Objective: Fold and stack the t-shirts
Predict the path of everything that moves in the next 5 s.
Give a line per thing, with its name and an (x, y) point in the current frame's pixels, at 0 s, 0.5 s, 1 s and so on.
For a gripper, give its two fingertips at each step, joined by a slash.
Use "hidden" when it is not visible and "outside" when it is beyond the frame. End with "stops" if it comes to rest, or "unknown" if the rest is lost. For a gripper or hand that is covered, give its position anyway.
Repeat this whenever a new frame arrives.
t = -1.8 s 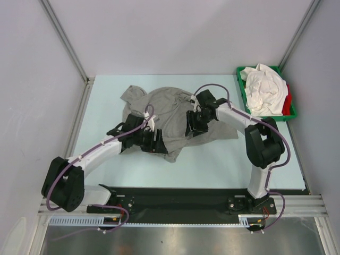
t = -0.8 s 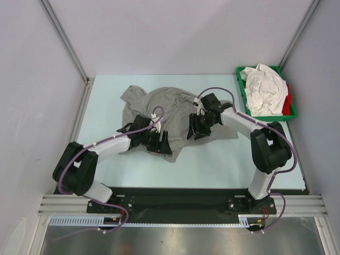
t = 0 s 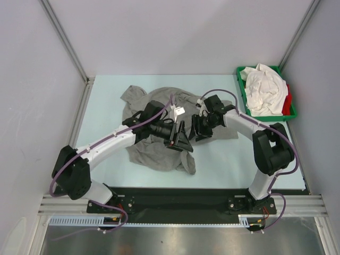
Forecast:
grey t-shirt: (172, 126) (172, 126) (172, 126) (172, 126) (172, 126) (172, 126) (172, 125) (175, 122) (176, 118) stops
robot's left gripper: (186, 151)/(193, 150) (195, 151)/(204, 151) (171, 146)/(178, 147) (164, 160)/(173, 160) (161, 170)/(172, 172) (166, 171)/(166, 171) (164, 165)/(164, 165) (169, 145)/(169, 145) (172, 129)/(172, 129) (173, 126)/(173, 126) (174, 126)/(174, 126)
robot's right gripper: (189, 140)/(195, 140) (199, 148)/(206, 149) (198, 155)/(202, 156) (186, 170)/(192, 167) (185, 171)/(189, 168) (190, 178)/(192, 177) (194, 178)/(201, 176) (186, 167)/(191, 165) (175, 150)/(184, 146) (181, 145)/(189, 142) (186, 157)/(190, 155)

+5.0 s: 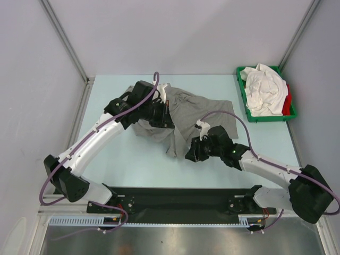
robot's left gripper: (174, 126)/(174, 126) (175, 127)/(175, 127) (175, 127)/(175, 127) (174, 126)/(174, 126) (159, 122)/(159, 122) (144, 126)/(152, 125) (132, 154)/(142, 149) (145, 167)/(150, 162) (150, 173)/(153, 169) (152, 180)/(157, 176) (155, 182)/(159, 177)
robot's right gripper: (185, 157)/(190, 155) (183, 155)/(189, 154) (184, 152)/(188, 152) (184, 151)/(185, 150) (187, 148)/(187, 148) (177, 149)/(177, 149) (164, 177)/(164, 177) (168, 180)/(173, 177) (178, 162)/(180, 162) (182, 166)/(184, 166) (182, 166)/(184, 166)

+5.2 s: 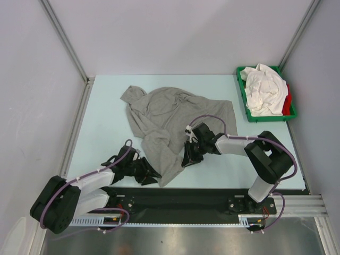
robot's left gripper: (157, 181)/(161, 176) (159, 178)/(163, 174) (159, 177)/(162, 174) (159, 177)/(160, 176) (159, 177)/(160, 176) (159, 177)/(162, 175) (160, 178)/(162, 175) (160, 178)/(163, 174) (160, 179)/(163, 176) (162, 180)/(166, 177) (165, 178)/(169, 175)
robot's right gripper: (182, 165)/(184, 165) (182, 165)/(184, 165) (183, 163)/(188, 162) (179, 164)/(182, 164) (178, 166)/(180, 166) (181, 166)/(181, 166) (183, 168)/(184, 168) (185, 168)/(186, 168) (180, 173)/(190, 171) (181, 165)/(191, 163) (185, 157)/(196, 156)

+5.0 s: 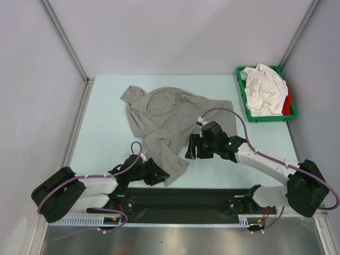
grey t-shirt: (175, 123) (175, 123) (175, 123) (175, 123) (175, 123) (175, 121) (176, 119) (176, 119) (175, 118) (174, 118) (170, 118)
robot's left gripper: (166, 179)/(169, 175) (161, 183)/(165, 178) (160, 184)/(163, 181) (163, 186)/(166, 182) (164, 184)/(164, 184) (161, 165)/(161, 165) (163, 146)/(163, 146) (156, 138)/(156, 138) (147, 135)/(147, 135) (134, 133)/(134, 133) (98, 108)/(98, 108)
robot's right gripper: (186, 157)/(196, 156) (190, 159)/(200, 158) (178, 166)/(183, 165) (176, 163)/(182, 162) (186, 159)/(191, 159) (216, 142)/(221, 145) (232, 136)/(236, 140) (234, 136)/(238, 140) (237, 137)/(237, 137) (245, 149)/(245, 149) (245, 133)/(245, 133)

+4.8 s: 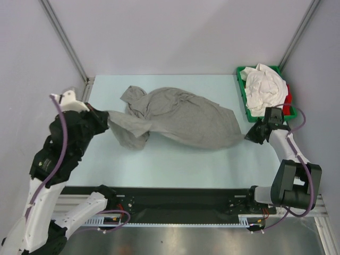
grey t-shirt: (173, 118) (169, 120) (174, 126) (175, 126) (175, 126) (171, 118) (160, 85) (144, 78) (145, 124) (183, 130) (178, 112)
robot's left gripper: (107, 112)/(107, 112) (100, 114)/(100, 114) (112, 124)/(112, 124) (118, 123)/(118, 123) (118, 123)/(118, 123) (109, 102)/(109, 102) (73, 37)/(73, 37) outside outside (128, 62)/(128, 62) (125, 60)/(125, 60)
robot's right gripper: (246, 137)/(246, 137) (243, 142)/(243, 142) (234, 149)/(242, 156) (233, 154)/(236, 160) (232, 152)/(235, 156) (238, 121)/(238, 121) (264, 48)/(264, 48) (297, 13)/(297, 13) (268, 26)/(268, 26) (230, 74)/(230, 74) (229, 65)/(229, 65)

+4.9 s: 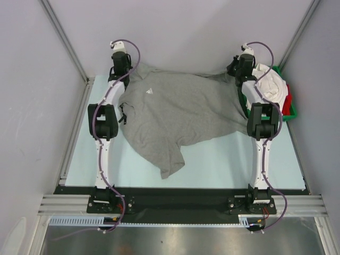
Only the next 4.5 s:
grey t-shirt: (178, 113) (178, 104) (162, 99) (142, 96) (139, 134) (160, 145) (168, 124) (167, 122) (165, 124) (163, 126)
robot's left gripper: (125, 61)/(125, 61) (124, 44)/(124, 44) outside outside outside (125, 62)/(125, 62) (130, 57)/(130, 57) (123, 67)/(123, 67) (111, 68)/(111, 68) (113, 87)/(113, 87)
robot's right gripper: (229, 67)/(229, 67) (227, 54)/(227, 54) (242, 7)/(242, 7) (260, 16)/(260, 16) (237, 40)/(237, 40) (216, 81)/(216, 81) (222, 79)/(222, 79) (222, 85)/(222, 85) (226, 89)/(226, 89) (228, 95)/(228, 95)

